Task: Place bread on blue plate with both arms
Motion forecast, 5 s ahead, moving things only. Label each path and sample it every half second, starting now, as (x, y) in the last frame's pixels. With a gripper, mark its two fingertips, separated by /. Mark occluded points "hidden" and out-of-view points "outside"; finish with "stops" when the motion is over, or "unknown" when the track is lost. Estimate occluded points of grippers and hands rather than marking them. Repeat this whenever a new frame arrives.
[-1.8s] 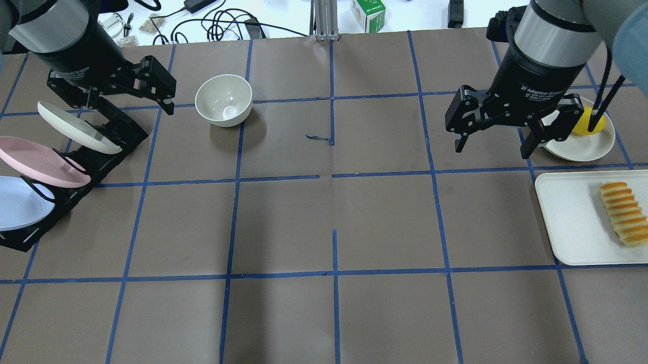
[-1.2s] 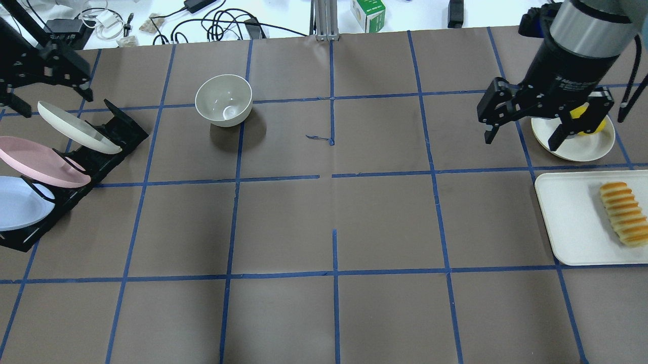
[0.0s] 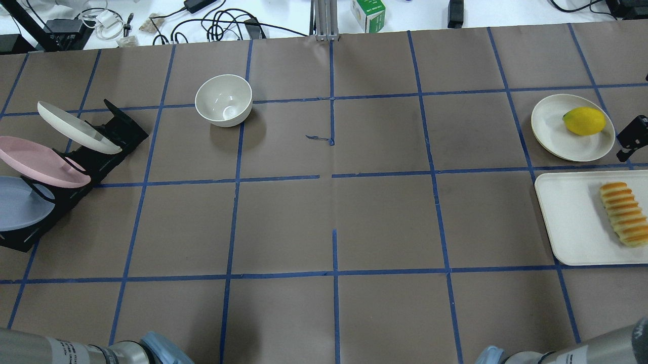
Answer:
blue plate: (9, 203) (9, 203) (9, 203) (7, 204) (5, 204) (2, 204) (0, 197) (9, 186) (36, 176) (63, 166) (177, 144)
ridged bread loaf: (625, 213) (625, 213) (625, 213) (625, 213) (625, 213) (628, 211) (638, 186) (638, 153) (607, 145) (577, 137) (524, 130)
robot's left gripper: outside outside outside outside outside outside outside outside outside outside (134, 133)/(134, 133)
robot's right gripper: (621, 159)/outside (613, 168)/outside (606, 188)/(645, 189) (605, 203)/(645, 202) (608, 205)/(644, 205) (619, 205)/(632, 205) (641, 182)/(647, 182) (642, 142)/(647, 142) (612, 135)/(616, 135) (577, 125)/(582, 126) (523, 116)/(528, 117)

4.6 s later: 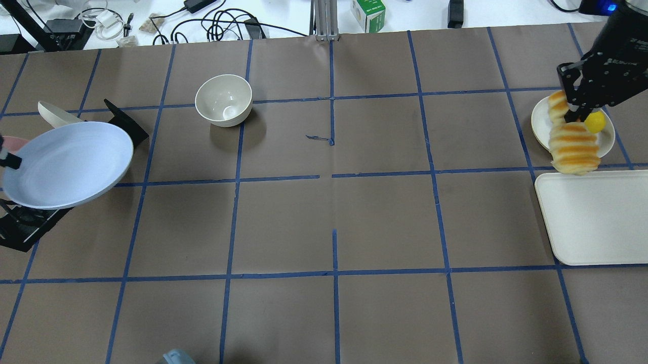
blue plate: (68, 165) (193, 145) (273, 158) (311, 175) (324, 182) stops
ridged bread loaf: (572, 135) (519, 128) (487, 120) (452, 120) (406, 130) (371, 144) (339, 161) (323, 173) (322, 183) (323, 188) (323, 188)
robot's left gripper: (19, 165)/(19, 165) (154, 131)/(154, 131) (237, 144)/(237, 144) (276, 167)/(276, 167) (292, 173)/(292, 173) (272, 153)/(290, 156) (220, 134)/(257, 139) (178, 123)/(226, 124) (164, 114)/(216, 111) stops
robot's right gripper: (567, 122)/(572, 123) (515, 115)/(520, 116) (488, 103)/(493, 104) (451, 107)/(455, 107) (404, 116)/(408, 117) (368, 131)/(372, 132) (336, 147)/(339, 147) (319, 161)/(322, 161) (319, 176)/(323, 176) (316, 180)/(329, 181) (307, 161)/(344, 164)

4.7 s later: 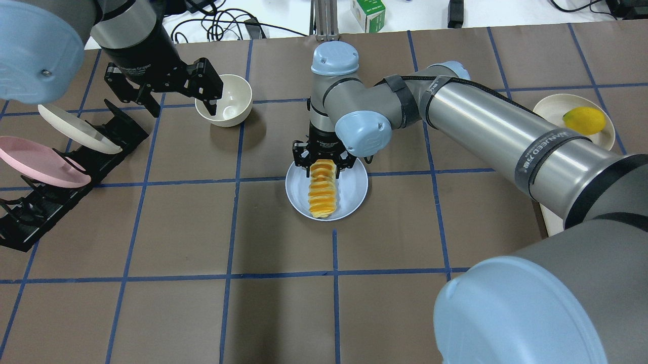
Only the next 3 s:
robot's right gripper: (309, 176)/(334, 177) (323, 145)/(362, 149) (405, 117)/(452, 123) (458, 119)/(516, 124) (452, 125)/(509, 131) (446, 132)/(503, 136) (449, 134)/(507, 138)

